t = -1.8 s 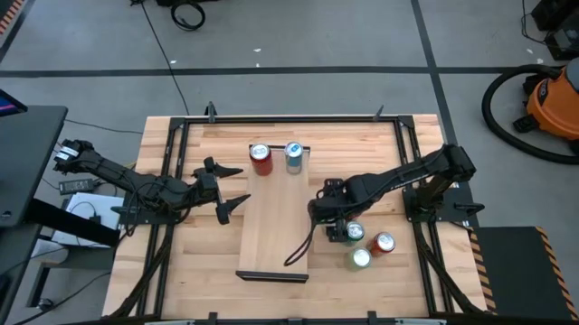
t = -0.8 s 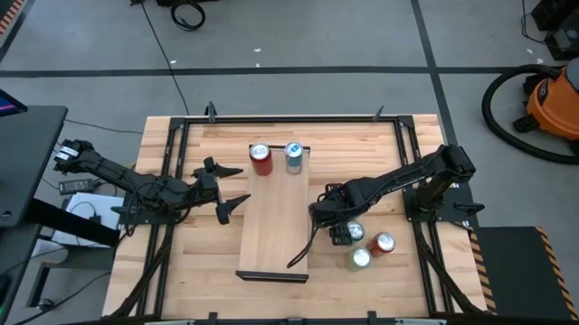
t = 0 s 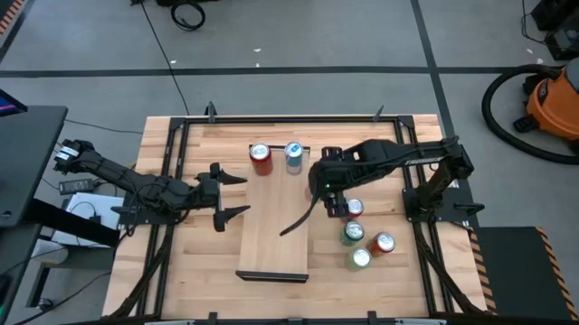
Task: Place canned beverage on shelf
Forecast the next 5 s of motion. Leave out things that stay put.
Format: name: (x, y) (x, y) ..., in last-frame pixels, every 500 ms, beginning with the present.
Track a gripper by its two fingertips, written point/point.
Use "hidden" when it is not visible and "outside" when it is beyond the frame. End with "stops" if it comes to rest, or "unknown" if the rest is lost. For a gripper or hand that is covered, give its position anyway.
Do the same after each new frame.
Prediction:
silver can: hidden (292, 191) (287, 193) (282, 195) stops
robot's left gripper: (248, 181)/(251, 206) (259, 185)/(263, 211) (270, 184)/(276, 209) (274, 186)/(279, 211) (279, 183)/(285, 207) (280, 184)/(285, 204) stops
robot's right gripper: (321, 199)/(319, 176) (300, 200)/(297, 176) (293, 203)/(289, 180) (289, 204)/(285, 181) stops

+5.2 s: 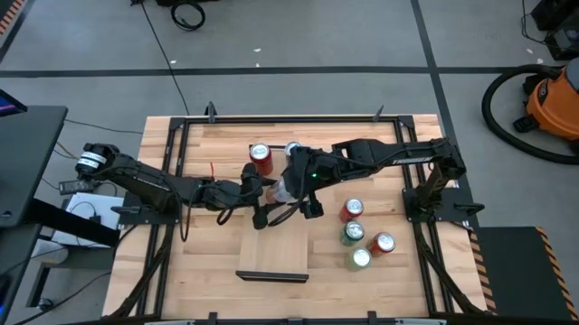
silver can: (280, 191) (279, 192) (278, 196) (271, 195) (263, 189) (258, 181) (256, 178) (254, 179) (255, 181) (258, 184) (258, 185)
robot's left gripper: (280, 182)/(285, 200) (277, 182)/(283, 200) (274, 188)/(280, 207) (269, 187)/(275, 206) (261, 181)/(269, 199) (253, 172)/(261, 188) (253, 170)/(263, 189) (251, 171)/(261, 193) (250, 174)/(260, 196) (253, 179)/(261, 201) (250, 178)/(258, 202)
robot's right gripper: (288, 204)/(282, 176) (305, 191)/(304, 163) (308, 202)/(309, 173) (309, 208)/(312, 179) (308, 207)/(312, 179) stops

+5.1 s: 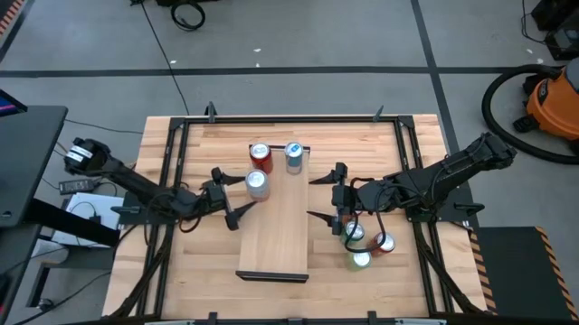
red can: (351, 210) (351, 210) hidden (351, 210) (344, 207) (326, 200) (309, 193) (293, 186) stops
robot's left gripper: (248, 178)/(257, 201) (239, 182)/(246, 207) (238, 182)/(245, 206) (238, 182)/(245, 207) (242, 193)/(245, 218) stops
robot's right gripper: (307, 211)/(310, 183) (323, 213)/(327, 188) (341, 213)/(346, 190) (348, 216)/(354, 194) (347, 211)/(351, 192) (336, 202)/(339, 181) (303, 205)/(304, 181) (291, 193)/(291, 170) (292, 190)/(292, 165) (293, 190)/(293, 163) (299, 203)/(302, 176)

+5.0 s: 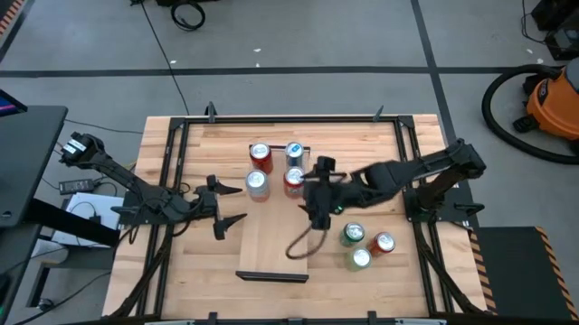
red can: (294, 182) (294, 182) (291, 183) (289, 182) (287, 180) (286, 179) (286, 179) (285, 179) (283, 181) (283, 186) (285, 189)
robot's left gripper: (242, 190)/(247, 214) (242, 191)/(247, 215) (242, 192)/(247, 215) (242, 192)/(247, 215) (242, 192)/(247, 215) (242, 191)/(247, 215) (242, 193)/(246, 216) (240, 206)/(242, 227) stops
robot's right gripper: (299, 203)/(302, 176) (299, 201)/(309, 178) (294, 197)/(303, 177) (293, 194)/(298, 177) (298, 194)/(302, 177) (300, 202)/(301, 183) (288, 195)/(284, 170) (287, 190)/(280, 167) (293, 203)/(284, 180) (298, 206)/(288, 184) (300, 205)/(290, 182)

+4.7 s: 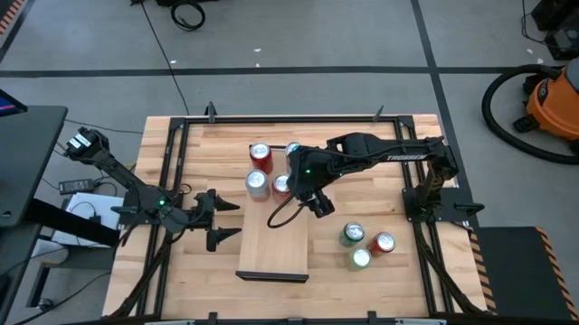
robot's right gripper: (300, 206)/(290, 184) (298, 208)/(287, 185) (290, 200)/(282, 176) (289, 196)/(283, 172) (306, 206)/(298, 183) (302, 202)/(295, 178) (301, 206)/(293, 183) (297, 203)/(289, 179) (296, 202)/(291, 178) (289, 205)/(288, 180) (292, 203)/(283, 179)

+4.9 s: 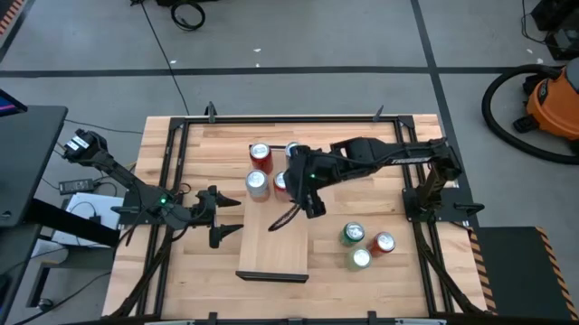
robot's right gripper: (290, 202)/(284, 177) (286, 194)/(279, 170) (286, 193)/(284, 169) (286, 197)/(284, 174) (286, 190)/(289, 170) (287, 188)/(294, 168) (290, 194)/(289, 168) (288, 193)/(284, 168) (286, 188)/(288, 167) (286, 181)/(293, 161) (285, 181)/(293, 162)

